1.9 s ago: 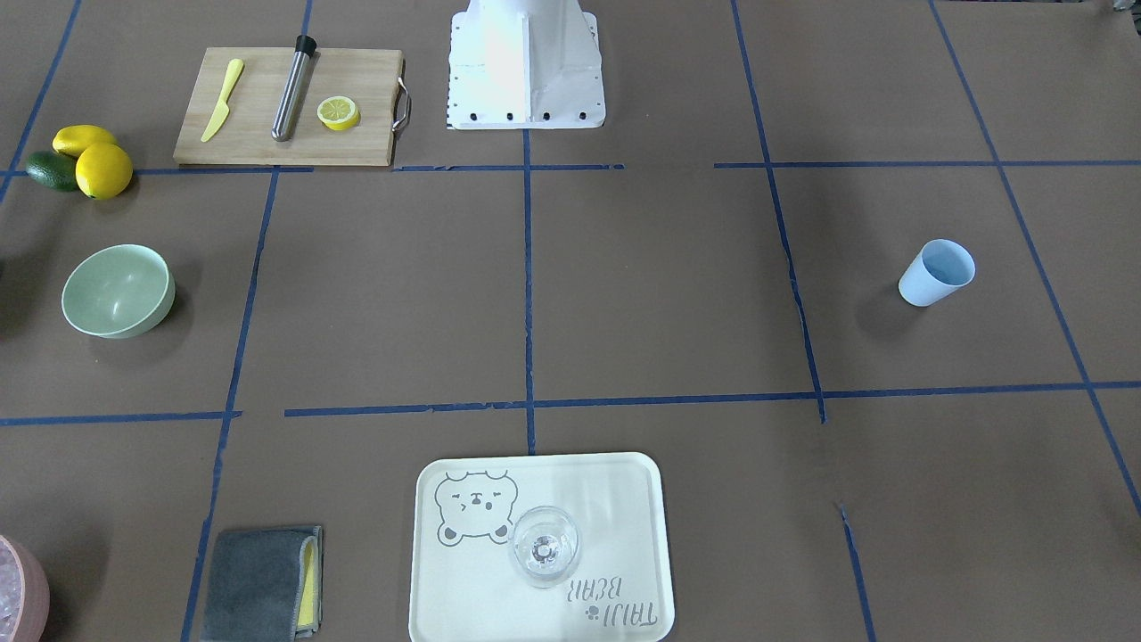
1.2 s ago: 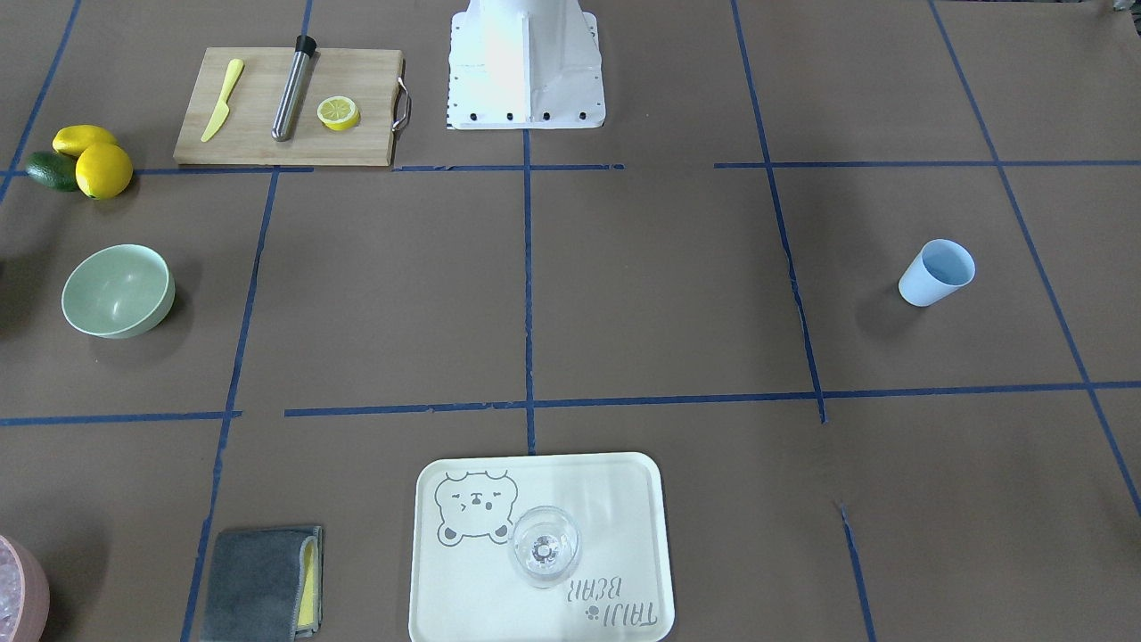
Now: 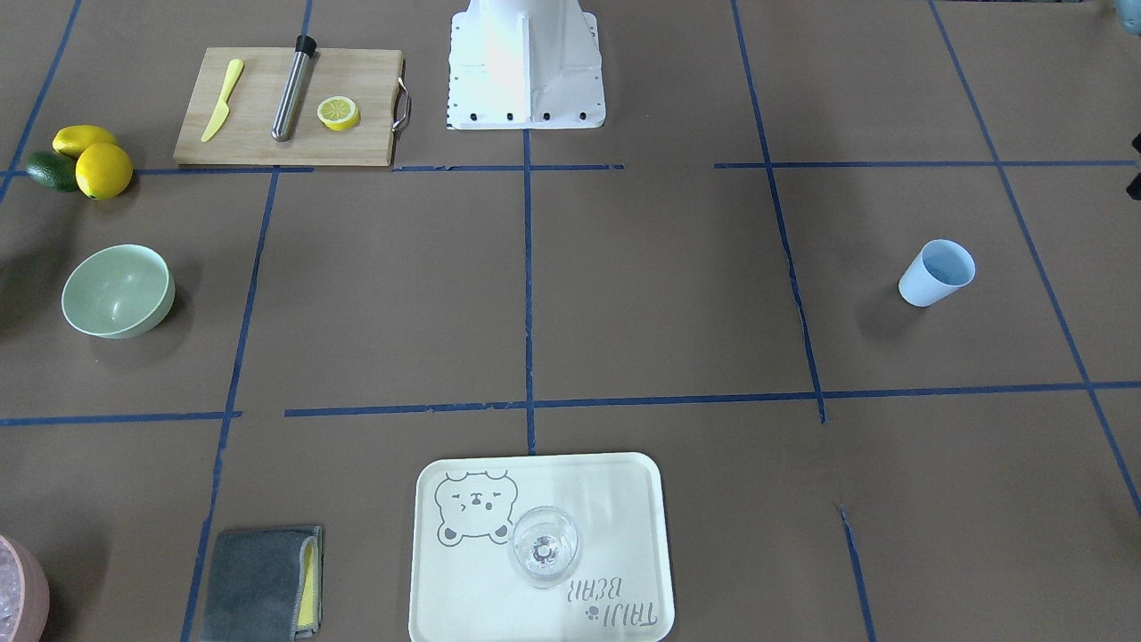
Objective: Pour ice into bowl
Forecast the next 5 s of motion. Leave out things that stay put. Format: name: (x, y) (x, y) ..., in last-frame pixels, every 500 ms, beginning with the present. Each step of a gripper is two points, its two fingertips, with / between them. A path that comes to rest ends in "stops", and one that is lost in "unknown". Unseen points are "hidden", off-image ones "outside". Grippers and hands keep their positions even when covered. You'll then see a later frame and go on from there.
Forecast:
green bowl: (118, 291) (118, 291) (118, 291) (118, 290) (122, 282) (126, 275) (183, 265) (293, 253) (403, 240) (476, 232) (524, 228)
robot's left gripper: outside/(1132, 196) (1078, 224)/(1008, 213) (1055, 226)/(985, 220) (1056, 222)/(987, 216) (1056, 215)/(988, 208) (1056, 216)/(987, 209) (990, 208)/(930, 199) (964, 206)/(908, 203) (969, 222)/(914, 224) (960, 248)/(905, 251) (957, 260)/(903, 264)
robot's right gripper: outside outside (71, 284)/(15, 284) (102, 288)/(47, 286) (107, 297)/(67, 296) (103, 285)/(100, 285) (115, 274)/(112, 275) (207, 274)/(203, 274) (366, 250)/(363, 249) (448, 229)/(445, 228) (503, 227)/(500, 227)

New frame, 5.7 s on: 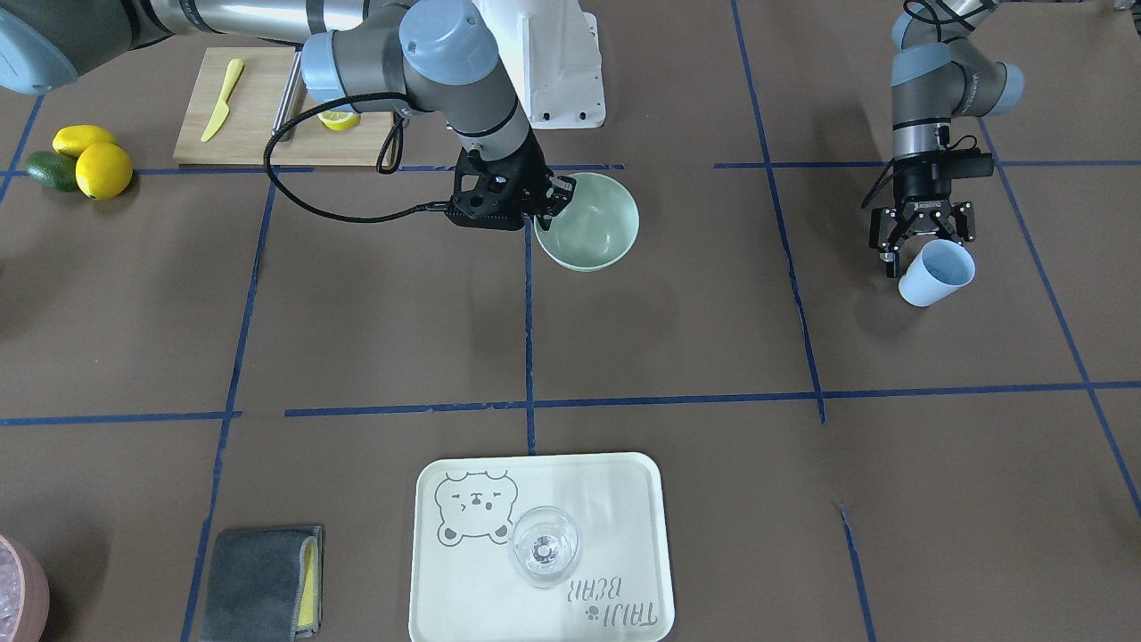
green bowl: (587, 221) (604, 222) (621, 226) (636, 238) (651, 253) (661, 262) stops
light blue cup: (936, 273) (935, 274) (936, 276) (944, 282) (954, 286) (946, 284) (903, 270) (861, 256) (817, 240) (773, 224) (758, 221)
robot's left gripper: (950, 272)/(896, 277) (963, 278)/(910, 284) (953, 288)/(907, 293) (967, 298)/(926, 303) (983, 308)/(936, 311) (978, 305)/(929, 307) (958, 298)/(906, 298) (886, 274)/(834, 278) (815, 252)/(766, 259) (792, 236)/(753, 248) (772, 228)/(746, 245)
robot's right gripper: (545, 224)/(542, 224) (558, 220)/(554, 220) (581, 229)/(577, 228) (597, 238)/(594, 238) (620, 258)/(617, 258) (642, 263)/(609, 262) (631, 254)/(572, 253) (536, 259)/(478, 258) (493, 256)/(436, 256) stops

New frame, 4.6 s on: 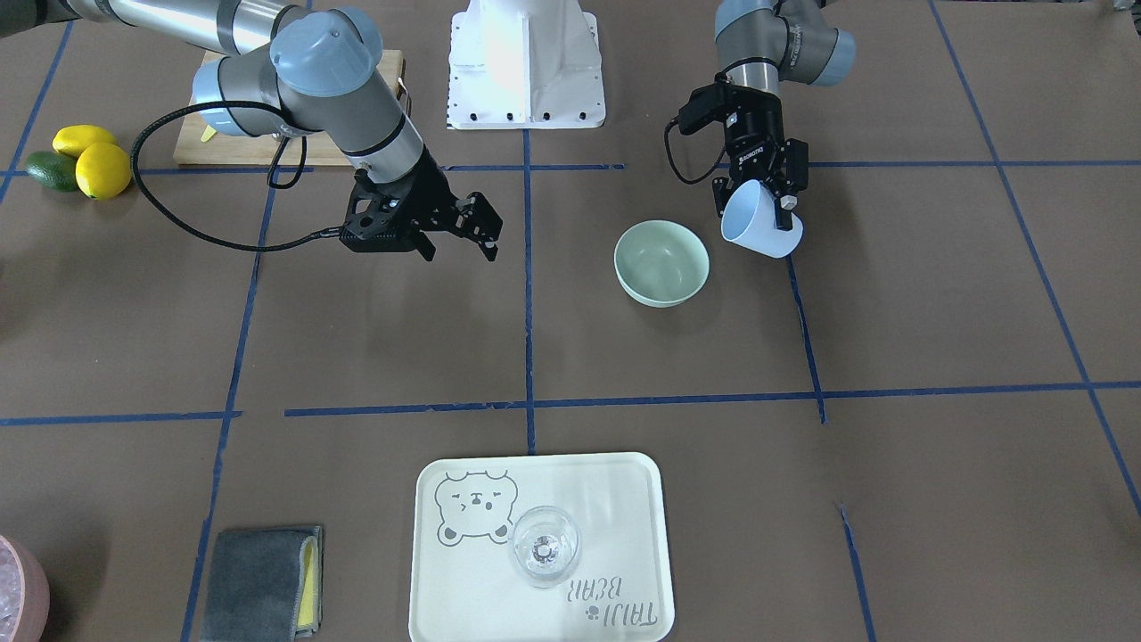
light blue cup: (761, 219) (757, 221) (755, 223) (757, 221) (759, 219) (754, 216) (749, 212) (743, 209) (735, 212) (759, 211) (820, 229)
robot's left gripper: (786, 232)/(750, 246) (770, 228)/(748, 246) (763, 232)/(754, 249) (761, 229)/(760, 248) (762, 226)/(766, 245) (756, 224)/(762, 244) (760, 216)/(760, 238) (751, 218)/(743, 237) (741, 223)/(726, 236) (778, 230)/(745, 234) (855, 252)/(807, 251)
robot's right gripper: (491, 256)/(434, 256) (490, 256)/(433, 257) (492, 254)/(434, 254) (493, 251)/(435, 252) (493, 250)/(436, 251) (494, 249)/(437, 251) (497, 248)/(440, 250) (498, 248)/(441, 250) (499, 248)/(441, 250) (501, 247)/(444, 248) (553, 245)/(495, 247)

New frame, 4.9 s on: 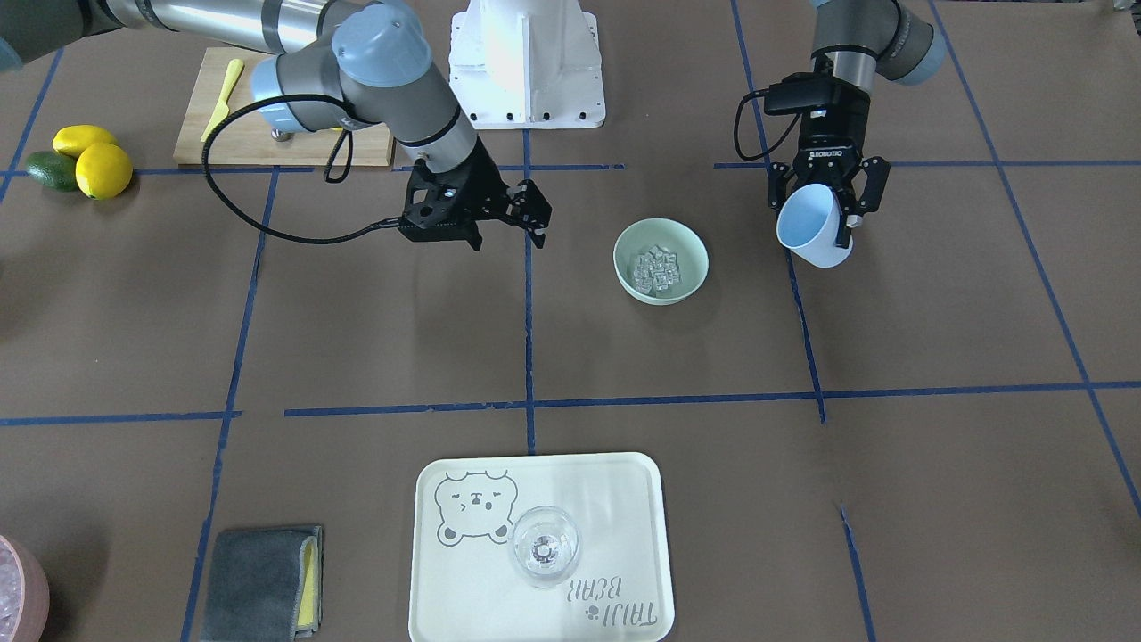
green bowl: (661, 262) (661, 262) (661, 262) (663, 262) (677, 255) (610, 243) (539, 231) (460, 228) (392, 233) (340, 238) (289, 244)
light blue cup: (813, 226) (858, 241) (903, 255) (945, 268) (962, 276) (957, 266) (951, 254) (938, 258) (929, 267) stops
ice cubes: (654, 269) (654, 269) (654, 269) (656, 269) (670, 266) (608, 255) (542, 243) (466, 241) (399, 245) (348, 251) (296, 256)
robot's left gripper: (841, 249)/(795, 247) (904, 268)/(850, 264) (941, 280)/(886, 273) (964, 294)/(910, 284) (979, 300)/(928, 291) (1011, 282)/(963, 275) (970, 269)/(927, 265) (955, 277)/(913, 275) (948, 285)/(907, 284) (960, 284)/(913, 283) (968, 279)/(909, 278)
robot's right gripper: (539, 243)/(481, 246) (625, 253)/(566, 255) (646, 259)/(589, 258) (633, 264)/(615, 264) (632, 260)/(630, 260) (601, 245)/(598, 245) (512, 230)/(508, 230) (417, 234)/(414, 234) (357, 238)/(354, 238) (302, 249)/(299, 248) (248, 248)/(245, 247)

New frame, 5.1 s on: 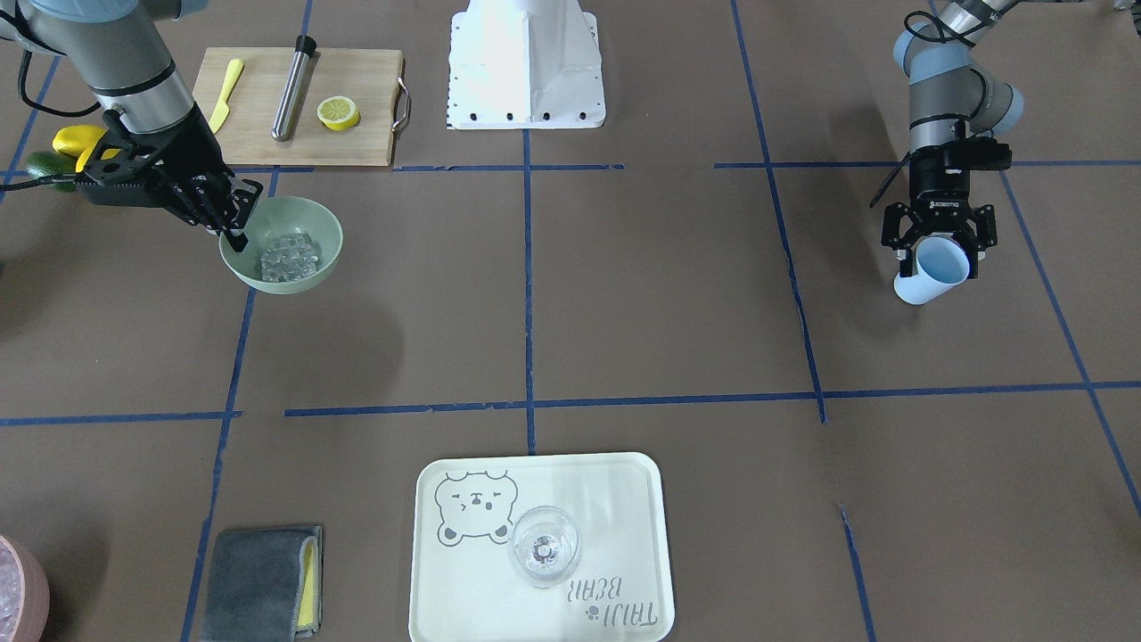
green bowl: (282, 244) (245, 245) (205, 249) (157, 262) (109, 274) (90, 280) stops
ice cubes: (289, 257) (254, 258) (216, 261) (170, 272) (125, 283) (108, 288) stops
robot's left gripper: (969, 277)/(909, 276) (978, 259)/(915, 255) (976, 257)/(909, 249) (995, 269)/(923, 257) (1051, 287)/(970, 273) (1111, 307)/(1020, 294) outside/(1048, 303) outside/(1103, 286) outside outside outside
robot's right gripper: (242, 248)/(238, 247) (211, 246)/(208, 246) (163, 254)/(159, 254) (81, 272)/(77, 272) (52, 279)/(48, 279) (58, 277)/(43, 277) outside outside outside outside outside

